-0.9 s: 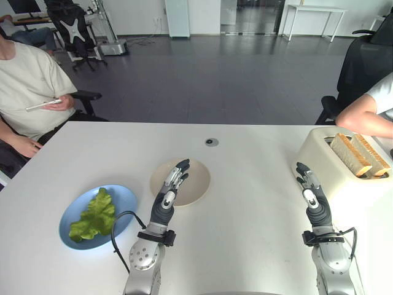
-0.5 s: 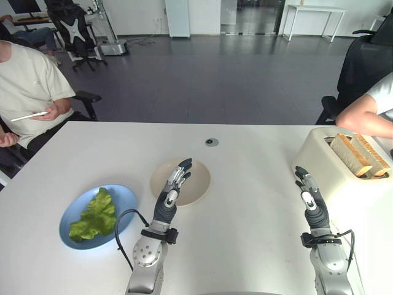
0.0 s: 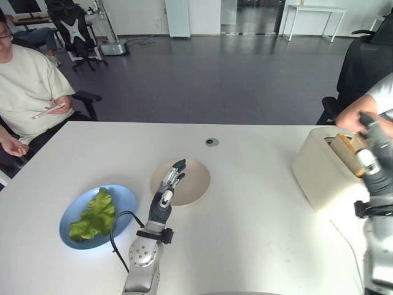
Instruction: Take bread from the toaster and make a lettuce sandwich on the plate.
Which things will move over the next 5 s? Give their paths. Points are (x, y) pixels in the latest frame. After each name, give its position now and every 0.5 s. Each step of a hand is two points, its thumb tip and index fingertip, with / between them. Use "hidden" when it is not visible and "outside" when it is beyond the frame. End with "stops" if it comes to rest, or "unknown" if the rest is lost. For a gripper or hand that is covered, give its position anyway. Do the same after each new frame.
slice of bread: (369, 159) (367, 159) (355, 129) (344, 100) (215, 155) (182, 180) stops
green lettuce leaf: (94, 217) (94, 217) (94, 217) (94, 217) (94, 217) (94, 217) (91, 219) (86, 220) (108, 212) (147, 197) (185, 183)
left robot hand: (168, 192)/(185, 160) (163, 193)/(179, 159) (161, 194)/(176, 159) (158, 196)/(173, 159) (148, 197)/(156, 148) (145, 194)/(150, 146) (120, 204)/(124, 166) (89, 218)/(93, 191) (102, 214)/(105, 191) (145, 199)/(146, 174) (188, 184)/(187, 157)
right robot hand: (360, 152)/(360, 113) (377, 165)/(389, 151) (369, 133)/(382, 119) (361, 100)/(375, 87) (226, 147)/(231, 136) (195, 131)/(189, 128) (236, 134)/(223, 130) (286, 147)/(268, 138) (315, 149)/(302, 135) (331, 144)/(329, 125) (346, 138)/(356, 114)
human hand on the left: (27, 147)/(25, 152) (47, 118)/(60, 125) (47, 119)/(58, 125) (47, 119)/(56, 125) (48, 119)/(56, 124) (48, 117)/(57, 123) (49, 117)/(58, 124) (50, 118)/(59, 124) (51, 119)/(59, 125) stops
human hand on the right: (56, 102)/(47, 109) (69, 106)/(67, 117) (68, 107)/(66, 118) (68, 107)/(65, 119) (67, 107)/(65, 119) (65, 108)/(66, 119) (65, 110)/(67, 119) (65, 111)/(68, 119) (66, 111)/(70, 118) (66, 110)/(73, 117) (66, 109)/(75, 116)

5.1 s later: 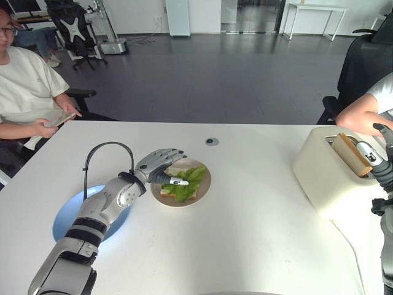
slice of bread: (182, 183) (182, 183) (182, 183) (182, 183) (182, 183) (182, 183) (182, 183) (185, 174) (193, 152) stops
slice of bread: (350, 157) (352, 157) (362, 114) (240, 148) (187, 170) (179, 184) (177, 185) (181, 175) (190, 152) (193, 147) (192, 148)
green lettuce leaf: (185, 183) (185, 183) (185, 183) (185, 183) (186, 182) (187, 182) (187, 182) (191, 173) (200, 151) stops
beige plate: (181, 182) (181, 182) (181, 182) (181, 182) (181, 182) (181, 182) (181, 182) (184, 173) (194, 151) stops
left robot hand: (188, 183)/(186, 156) (180, 179)/(177, 152) (177, 173)/(180, 143) (157, 189)/(170, 141) (152, 196)/(167, 141) (156, 196)/(170, 141) (188, 236)/(197, 211) (173, 218)/(175, 207) (187, 183)/(184, 170) (168, 176)/(182, 156) (144, 193)/(170, 163)
right robot hand: (359, 144)/(375, 125) (352, 163)/(368, 152) (374, 117)/(388, 111) (252, 140)/(255, 132) (200, 145)/(198, 139) (195, 138)/(191, 138) (214, 170)/(204, 163) (205, 209)/(205, 202) (201, 183)/(211, 169) (273, 184)/(267, 163) (301, 197)/(281, 172)
human hand on the left: (49, 121)/(58, 128) (52, 122)/(61, 127) (53, 122)/(60, 127) (52, 120)/(61, 126) (55, 122)/(60, 127) (61, 125)/(59, 130) (58, 131)/(55, 135) outside outside outside outside
human hand on the right: (66, 109)/(76, 116) (70, 108)/(74, 117) (69, 108)/(73, 117) (68, 106)/(72, 115) (74, 109)/(75, 117) (85, 116)/(82, 120) outside outside (96, 113)/(92, 117) (100, 116)/(96, 119) outside

